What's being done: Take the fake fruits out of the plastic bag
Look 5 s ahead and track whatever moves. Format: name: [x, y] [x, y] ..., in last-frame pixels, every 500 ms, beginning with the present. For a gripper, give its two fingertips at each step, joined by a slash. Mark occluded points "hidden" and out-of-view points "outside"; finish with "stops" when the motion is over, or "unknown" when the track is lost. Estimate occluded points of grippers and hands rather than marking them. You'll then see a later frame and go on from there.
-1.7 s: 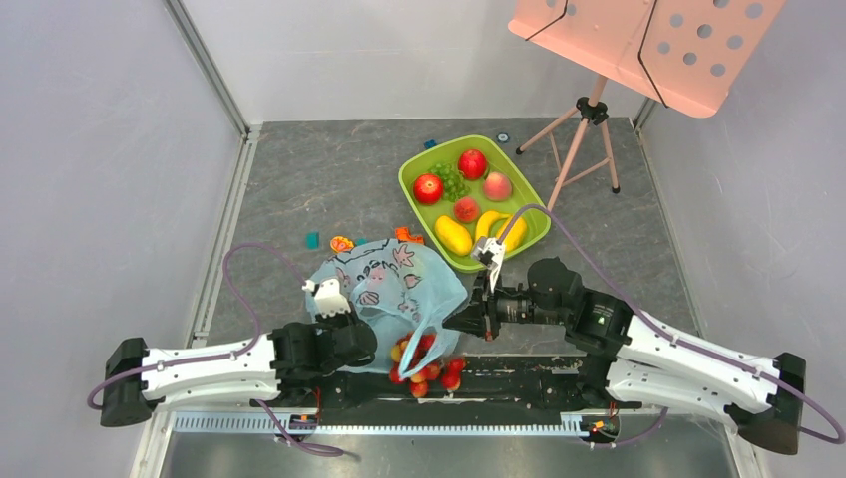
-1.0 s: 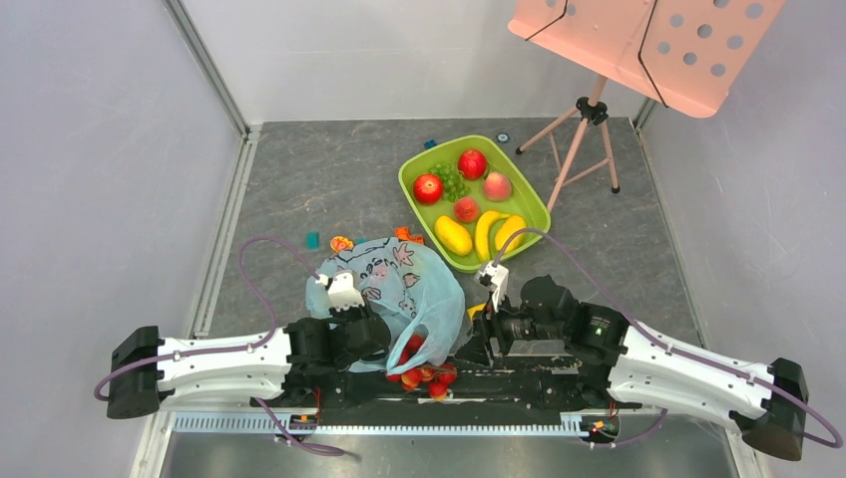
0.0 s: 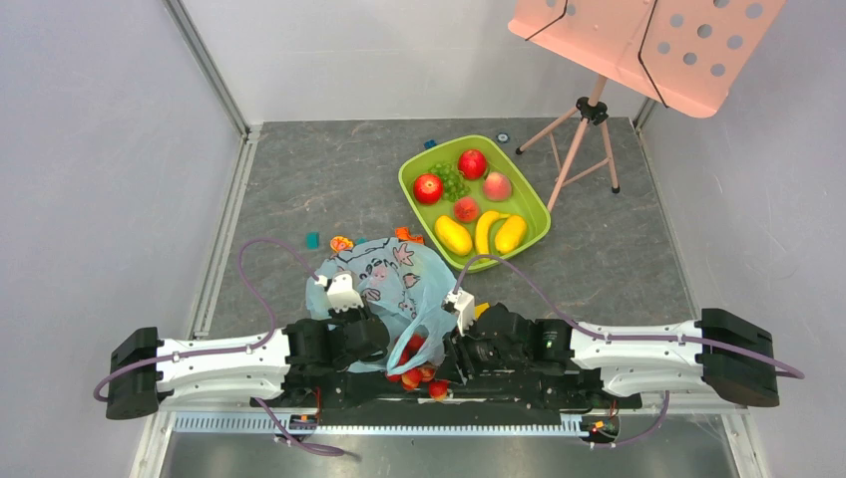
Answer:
bunch of red lychees: [420, 367] [412, 376] [405, 400] [419, 286] [463, 231] [463, 197] [456, 189] [453, 198] [450, 207] stops
pink peach: [465, 209] [465, 209] [465, 209] [465, 209] [465, 209] hidden [476, 209] [478, 209] stops
robot's right gripper: [435, 375]/[443, 363] [431, 373]/[432, 372] [424, 395]/[424, 394] [437, 287]/[439, 287] [478, 225]/[479, 225] [476, 194]/[478, 193] [463, 180]/[464, 180] [464, 186]/[489, 178] [437, 242]/[461, 223] [397, 349]/[418, 327] [396, 355]/[421, 329]

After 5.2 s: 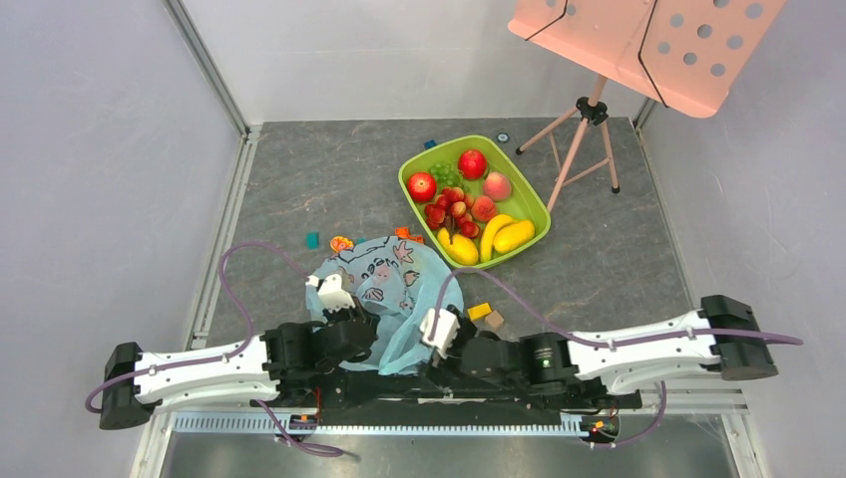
robot's right gripper: [416, 364]/[433, 327] [417, 377]/[405, 342] [413, 368]/[402, 345] [406, 327]/[406, 327] [470, 289]/[470, 288] [486, 291]/[486, 291] [478, 279]/[509, 289] [449, 295]/[484, 278] [394, 315]/[398, 309] [388, 322]/[390, 320] [389, 313]/[391, 311]

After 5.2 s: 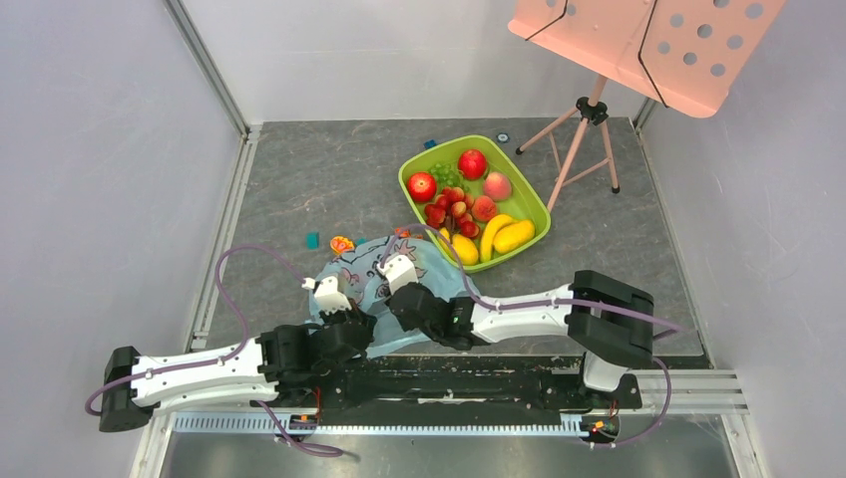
light blue plastic bag: [389, 292] [382, 287] [378, 281] [375, 279] [371, 277] [368, 276] [367, 273] [366, 272] [370, 274] [373, 278] [373, 281]
yellow starfruit: hidden hidden hidden hidden hidden hidden hidden hidden hidden [375, 259] [389, 273]
robot's right gripper: [395, 303]/[399, 301] [397, 276]/[418, 264] [391, 261]/[417, 248] [387, 250]/[414, 236] [376, 255]/[393, 243] [368, 254]/[386, 241] [372, 254]/[394, 239] [373, 252]/[396, 237] [386, 258]/[403, 246] [378, 260]/[395, 244] [392, 291]/[403, 272]

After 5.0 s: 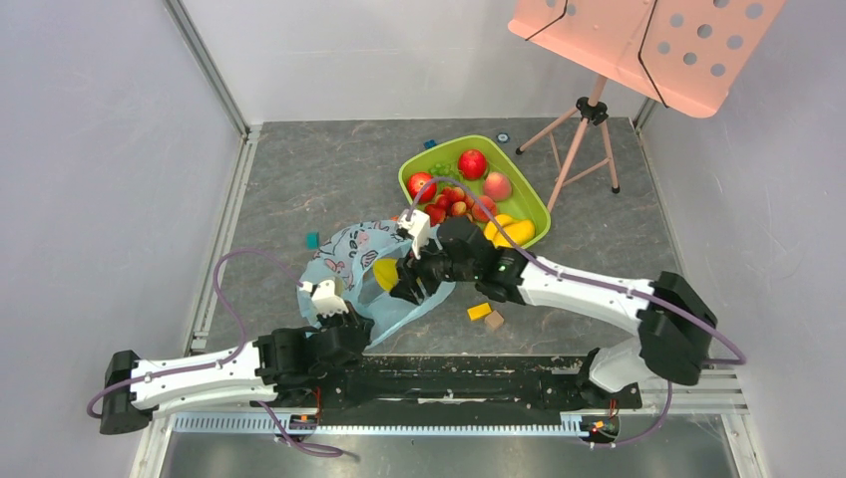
light blue plastic bag: [373, 281] [374, 281] [377, 281] [377, 281] [377, 281] [377, 283] [377, 286] [374, 287] [370, 286] [367, 277] [389, 297]
yellow starfruit: [389, 273] [412, 273] [476, 183] [509, 203] stops
red pear: hidden hidden hidden hidden hidden hidden hidden hidden [356, 272] [358, 274] [378, 285]
robot's left gripper: [371, 320]/[371, 320] [370, 321]/[370, 321] [372, 319]/[372, 319] [378, 317]/[380, 317] [377, 314]/[383, 314] [371, 303]/[378, 303] [349, 263]/[353, 262] [330, 249]/[330, 249] [333, 253]/[333, 253] [335, 259]/[335, 259] [364, 266]/[364, 266]
robot's right gripper: [392, 291]/[403, 272] [413, 291]/[422, 269] [472, 198]/[491, 191] [503, 215]/[525, 209] [503, 222]/[530, 215] [502, 202]/[534, 194] [426, 265]/[440, 241] [394, 311]/[398, 292] [395, 290]/[401, 275] [390, 296]/[395, 275] [411, 333]/[414, 309]

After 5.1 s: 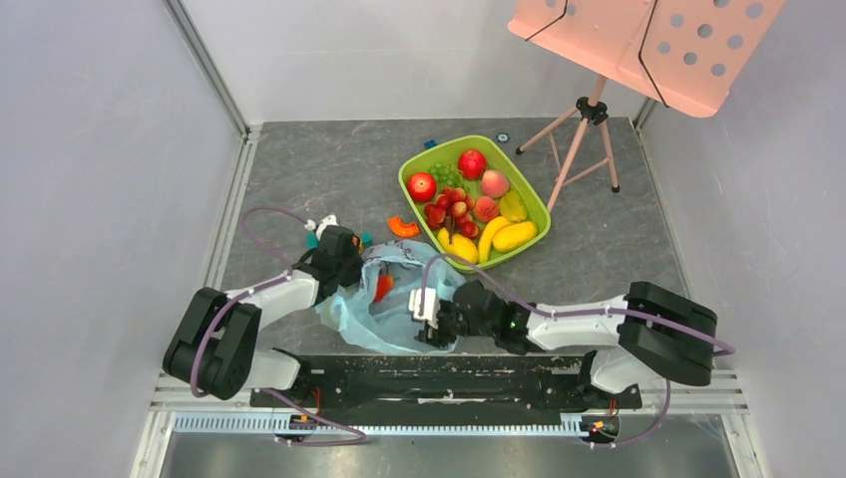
light blue plastic bag: [391, 300] [403, 318] [405, 317] [405, 313] [406, 309] [406, 312] [407, 315] stops
red pear: [381, 287] [395, 300] hidden hidden hidden hidden hidden [407, 261] [452, 191] [477, 206] [483, 221]
robot's left gripper: [367, 269]/[367, 269] [384, 278]/[384, 278] [388, 278]/[388, 278] [391, 280]/[391, 280] [390, 280]/[390, 280] [392, 279]/[392, 279] [387, 276]/[387, 276] [384, 280]/[384, 280] stops
robot's right gripper: [414, 337]/[418, 313] [411, 332]/[418, 306] [405, 324]/[406, 292] [397, 315]/[395, 284] [386, 310]/[385, 284] [394, 307]/[394, 285] [409, 326]/[407, 301] [390, 277]/[394, 251] [440, 169]/[457, 155] [462, 197]/[479, 188] [473, 216]/[490, 208]

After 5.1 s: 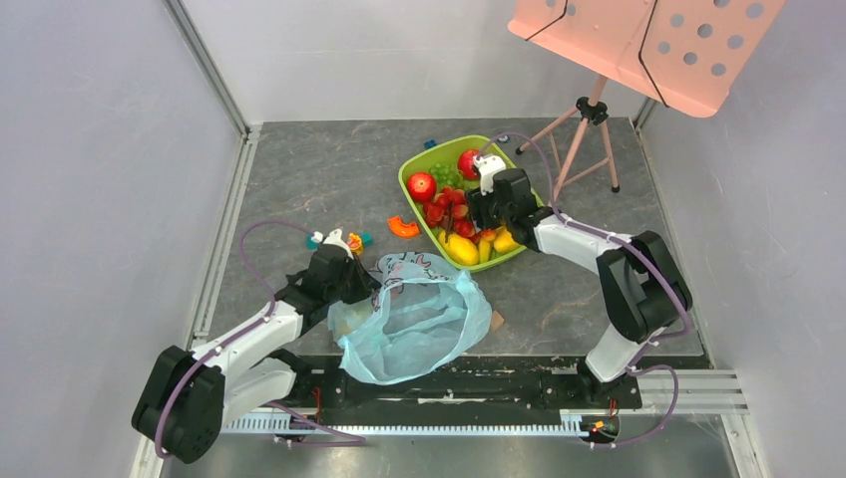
light blue plastic bag: [410, 318] [410, 318] [408, 320] [407, 320] [401, 320] [398, 315] [398, 313] [402, 308] [410, 302] [416, 303] [423, 306]
yellow-orange fruit: [350, 318] [350, 320] [350, 322] [350, 322] [349, 327] [347, 326] [347, 328] [361, 324] [378, 318] [386, 314] hidden
robot's left gripper: [379, 284]/[379, 284] [372, 282]/[382, 278] [359, 262]/[378, 254] [350, 273]/[360, 268] [345, 297]/[345, 297] [337, 291]/[340, 289] [325, 319]/[330, 315] [334, 334]/[337, 332] [344, 325]/[346, 324] [355, 319]/[356, 319] [373, 316]/[373, 315]
robot's right gripper: [472, 216]/[492, 207] [473, 199]/[502, 185] [435, 230]/[455, 199] [405, 307]/[410, 278] [412, 322]/[419, 302] [405, 309]/[416, 291] [397, 312]/[408, 294] [393, 317]/[407, 292] [387, 330]/[398, 299] [385, 337]/[394, 307] [380, 338]/[389, 308]

